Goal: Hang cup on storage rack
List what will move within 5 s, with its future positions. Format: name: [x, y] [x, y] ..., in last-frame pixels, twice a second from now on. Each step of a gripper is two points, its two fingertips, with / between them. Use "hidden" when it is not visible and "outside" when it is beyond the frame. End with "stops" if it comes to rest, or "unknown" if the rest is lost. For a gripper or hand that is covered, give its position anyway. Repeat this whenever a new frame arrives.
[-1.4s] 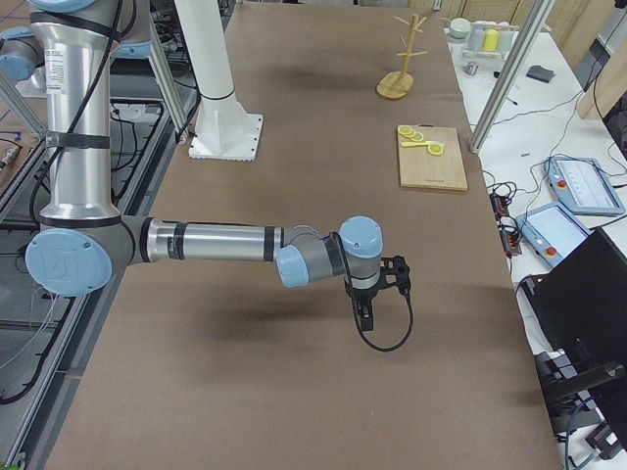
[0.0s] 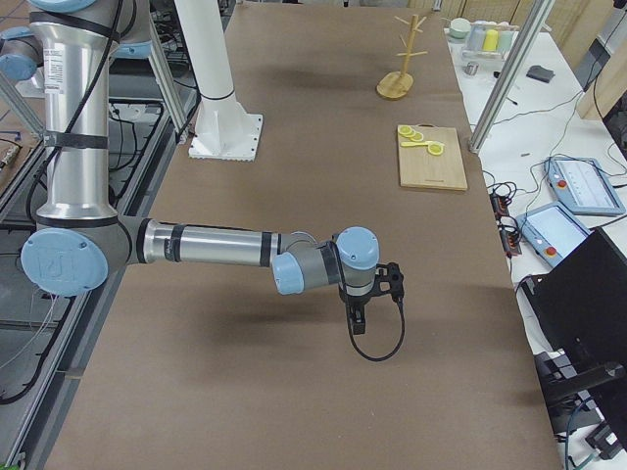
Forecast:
dark teal cup: hidden hidden hidden hidden [343, 258] [343, 258] [342, 256] [343, 247] [348, 221] [343, 189] [336, 156]
robot's left gripper: outside/[344, 7] outside/[346, 7] [350, 4]/[347, 11] [351, 5]/[348, 12] [351, 5]/[348, 12] [353, 4]/[350, 12] [354, 4]/[351, 12] [355, 4]/[351, 12] [356, 4]/[352, 11] [361, 11]/[354, 18] [362, 32]/[350, 36]
robot's right gripper: [353, 296]/[357, 329] [355, 292]/[360, 324] [359, 281]/[365, 313] [360, 264]/[365, 296] [360, 243]/[367, 270] [351, 242]/[358, 267] [348, 250]/[352, 265] [352, 250]/[352, 251] [358, 194]/[359, 195] [345, 143]/[346, 144] [337, 130]/[337, 130]

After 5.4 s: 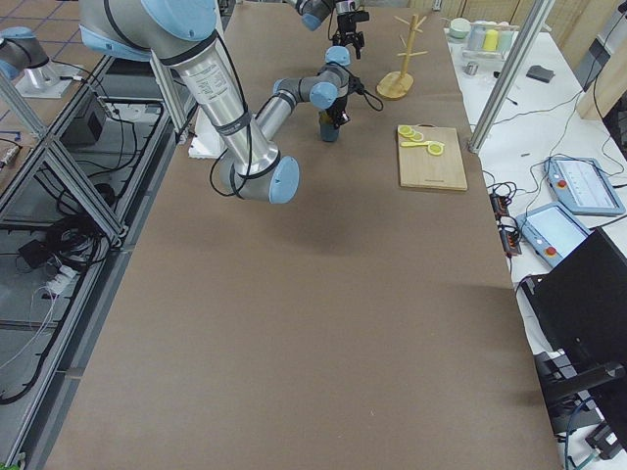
dark teal cup: [330, 126] [331, 126] [331, 125] hidden hidden hidden [340, 113] [365, 91] [398, 62] [417, 46] [425, 39]
robot's left gripper: [357, 59]/[342, 61] [340, 83]/[323, 86] [325, 106]/[307, 109] [327, 112]/[309, 117] [332, 119]/[315, 123] [331, 122]/[320, 126] [328, 122]/[325, 123] [349, 100]/[347, 100] [384, 69]/[385, 67] [407, 54]/[411, 51] [417, 44]/[421, 39]
robot's right gripper: [335, 129]/[336, 130] [337, 119]/[342, 125] [352, 124]/[365, 142] [357, 144]/[371, 164] [357, 148]/[372, 167] [357, 149]/[372, 168] [359, 155]/[374, 175] [356, 212]/[369, 236] [354, 261]/[363, 290] [354, 272]/[360, 302] [354, 274]/[360, 304]

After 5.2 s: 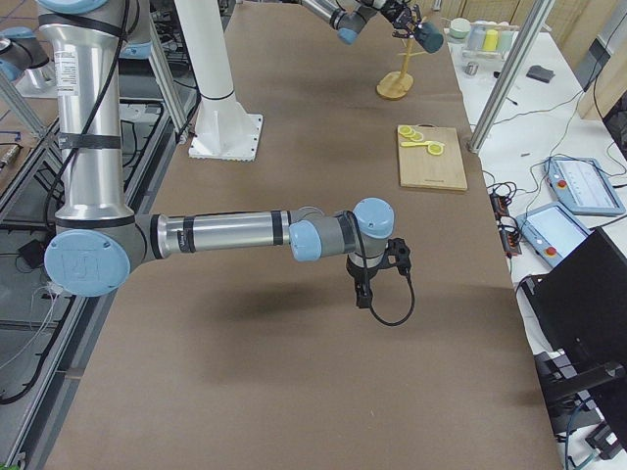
dark teal cup: [427, 37] [425, 37] [423, 36] [420, 36] [418, 35] [416, 34] [417, 32] [417, 31] [416, 35] stops
robot's left gripper: [420, 40]/[423, 36] [422, 35]/[426, 31] [416, 36]/[419, 31] [413, 35]/[416, 31] [408, 37]/[412, 32] [406, 34]/[410, 30] [409, 29]/[413, 25] [409, 30]/[413, 26] [406, 33]/[415, 24] [396, 24]/[413, 7] [374, 10]/outside
robot's right gripper: [354, 274]/[360, 304] [355, 273]/[361, 303] [355, 272]/[361, 302] [357, 270]/[362, 300] [357, 270]/[362, 300] [356, 270]/[362, 299] [356, 270]/[361, 300] [356, 270]/[361, 299] [357, 268]/[362, 297] [360, 266]/[366, 296] [365, 265]/[370, 294]

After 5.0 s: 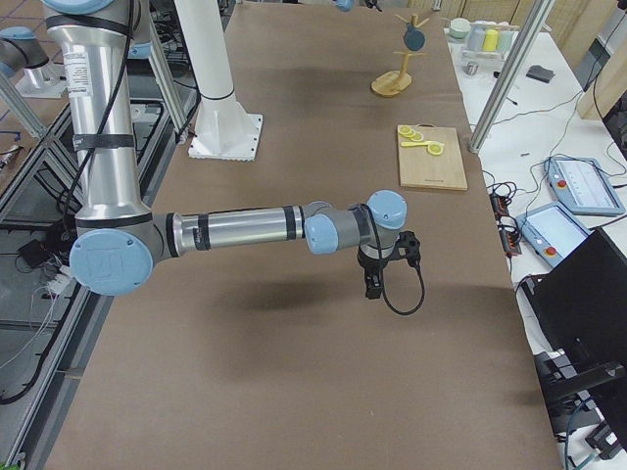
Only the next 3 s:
robot's left gripper: [373, 10]/outside outside outside outside outside/[354, 3] stops
robot's right gripper: [365, 265]/[370, 294] [369, 264]/[375, 293] [373, 269]/[381, 297] [371, 274]/[378, 303] [366, 279]/[371, 309] [363, 282]/[367, 314] [363, 281]/[367, 313]

